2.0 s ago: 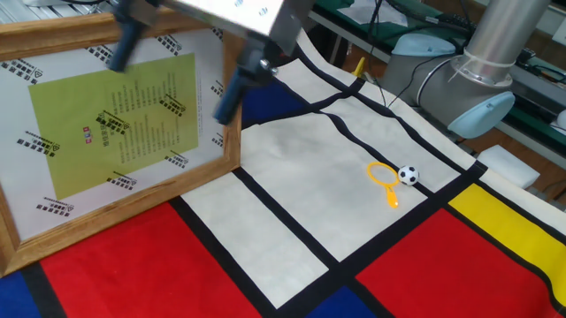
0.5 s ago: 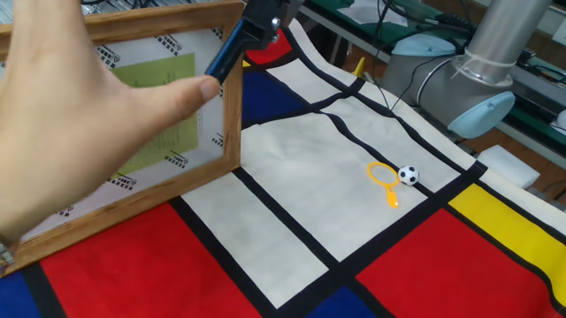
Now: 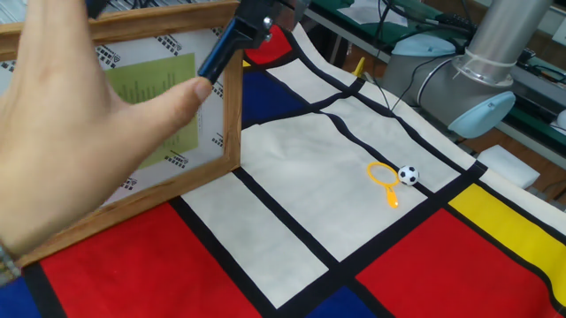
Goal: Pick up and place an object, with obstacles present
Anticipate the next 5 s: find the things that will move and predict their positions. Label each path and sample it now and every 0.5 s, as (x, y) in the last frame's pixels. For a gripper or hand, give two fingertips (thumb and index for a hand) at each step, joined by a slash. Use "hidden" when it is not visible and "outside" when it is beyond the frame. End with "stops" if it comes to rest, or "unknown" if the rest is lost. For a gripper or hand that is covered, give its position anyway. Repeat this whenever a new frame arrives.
robot gripper: (89, 13)/(203, 80) (128, 40)/(190, 77) (177, 60)/(201, 73) (244, 52)/(256, 56) (253, 26)/(264, 30) outside outside outside outside outside outside
human hand: (209, 86)/(62, 0) (168, 122)/(102, 0) outside outside outside outside outside outside outside outside outside

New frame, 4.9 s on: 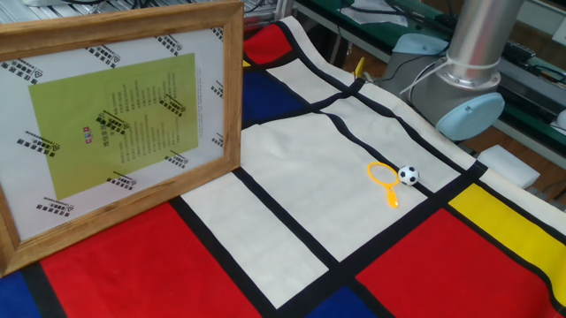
robot gripper: outside outside outside outside outside (80, 25)/(143, 19) (78, 34)/(141, 26) (76, 38)/(140, 31) (62, 66)/(129, 58) (55, 88)/(122, 79) (59, 103)/(126, 94)

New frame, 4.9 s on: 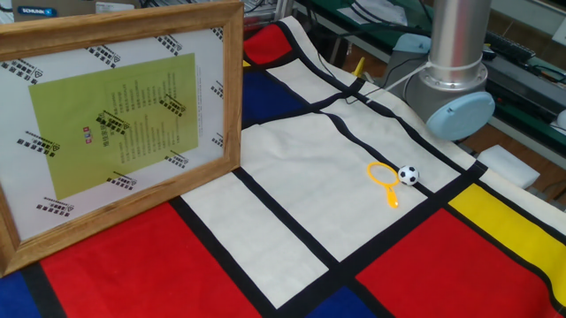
robot gripper: (58, 102)/(126, 93) (63, 107)/(129, 98) (71, 122)/(134, 113) (80, 132)/(142, 123) (83, 136)/(145, 128) (83, 137)/(145, 128) (83, 138)/(145, 129) (80, 146)/(141, 137) (78, 155)/(138, 146) (78, 160)/(138, 151) (78, 164)/(136, 155)

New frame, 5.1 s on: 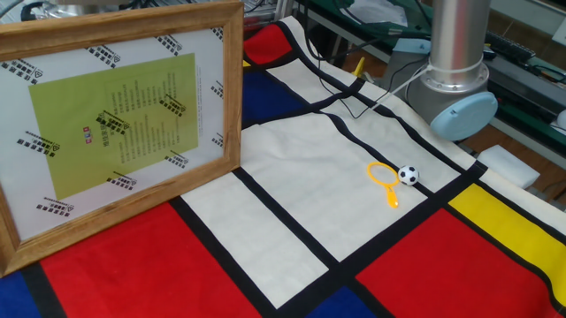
robot gripper: (78, 164)/(136, 155) (83, 163)/(131, 156) (85, 163)/(129, 156) (82, 157)/(127, 150) (80, 150)/(125, 143) (78, 145)/(124, 138) (82, 122)/(130, 116) (86, 95)/(136, 89) (92, 64)/(143, 58) (90, 45)/(143, 41) (87, 43)/(140, 38)

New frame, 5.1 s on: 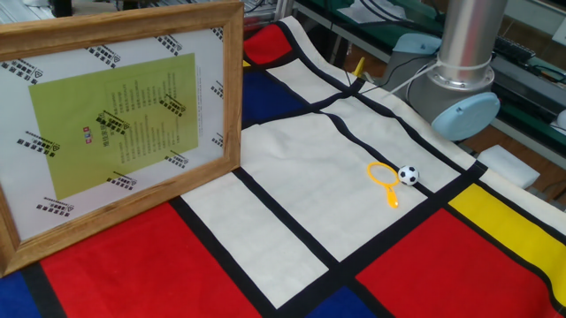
robot gripper: (87, 42)/(140, 38) (86, 41)/(139, 37) (86, 40)/(139, 35) (78, 23)/(138, 19) outside outside outside outside outside outside (134, 13)/(210, 12)

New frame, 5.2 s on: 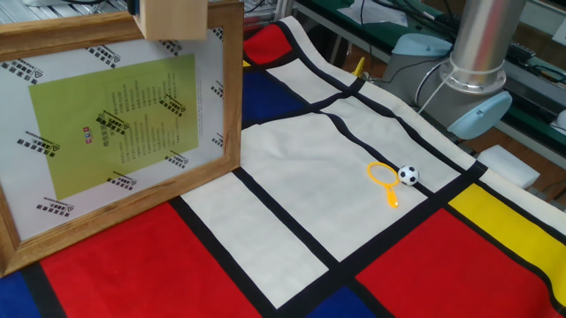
wooden block: (172, 7) (183, 52) (193, 97) (200, 132) (197, 129) (194, 126) (190, 126) (187, 128) (189, 135) (187, 137) (186, 139)
robot gripper: (134, 13)/(210, 12) (146, 59)/(220, 60) (158, 105)/(229, 108) (167, 142)/(236, 146) (164, 139)/(232, 145) (162, 137)/(229, 144) (157, 136)/(224, 145) (155, 137)/(221, 147) (157, 144)/(226, 155) (155, 146)/(225, 157) (154, 148)/(224, 158)

